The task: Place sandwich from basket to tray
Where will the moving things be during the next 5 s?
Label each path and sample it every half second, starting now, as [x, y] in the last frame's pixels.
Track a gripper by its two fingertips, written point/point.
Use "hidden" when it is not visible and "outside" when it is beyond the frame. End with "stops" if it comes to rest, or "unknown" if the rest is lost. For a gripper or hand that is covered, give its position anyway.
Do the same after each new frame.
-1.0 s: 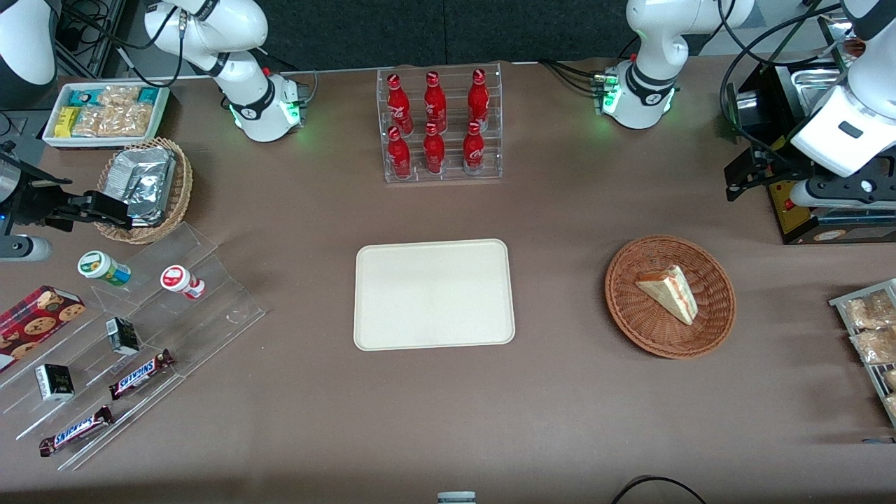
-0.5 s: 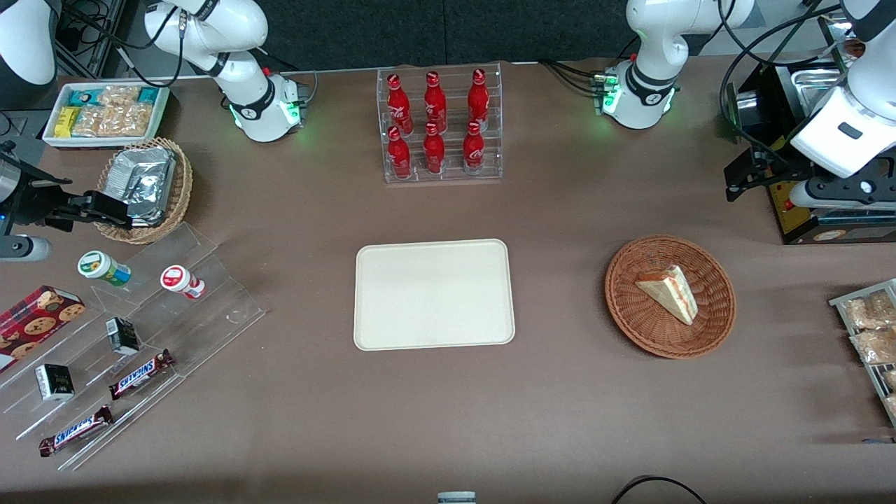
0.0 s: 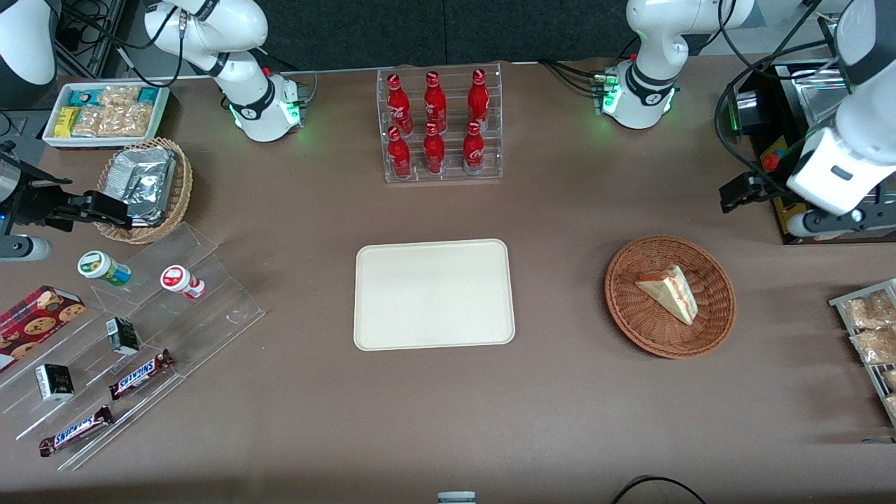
triangular sandwich: [671, 293] [671, 293] [671, 293] [671, 293] [671, 293] [673, 293] [668, 293] [572, 288] [496, 296] [461, 298] [448, 293]
gripper: [726, 208]/[781, 201] [710, 238]/[756, 218] [689, 278]/[720, 251] [669, 288]/[696, 263] [656, 290]/[682, 266] [659, 288]/[671, 276] [659, 282]/[666, 276] [554, 266]/[561, 261] [475, 271]/[481, 267] [447, 276]/[454, 274] [444, 272]/[452, 271]

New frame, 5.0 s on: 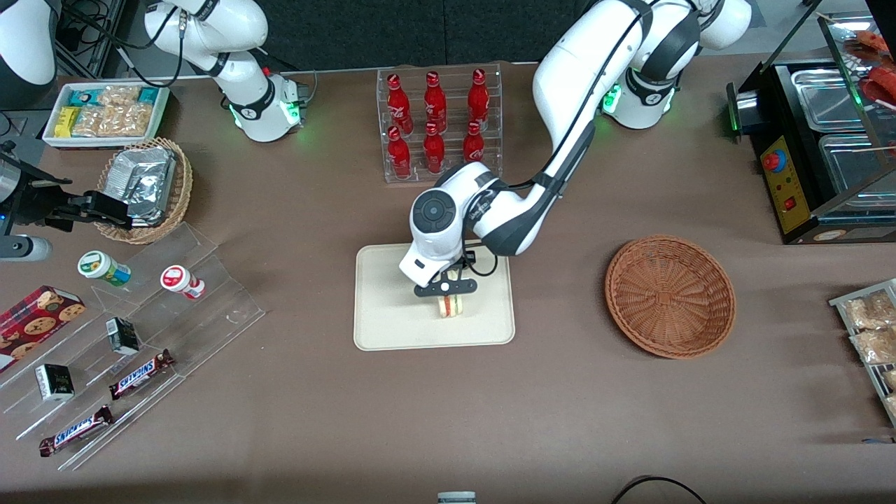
gripper: [444, 272]/[451, 271] [441, 278]/[449, 278] [430, 278]/[457, 278] [440, 279]/[480, 276] [528, 273]/[570, 273] [615, 258]/[658, 262] [666, 241]/[711, 245] [705, 211]/[757, 214] [728, 195]/[785, 196] [732, 200]/[790, 201] [733, 189]/[792, 190]

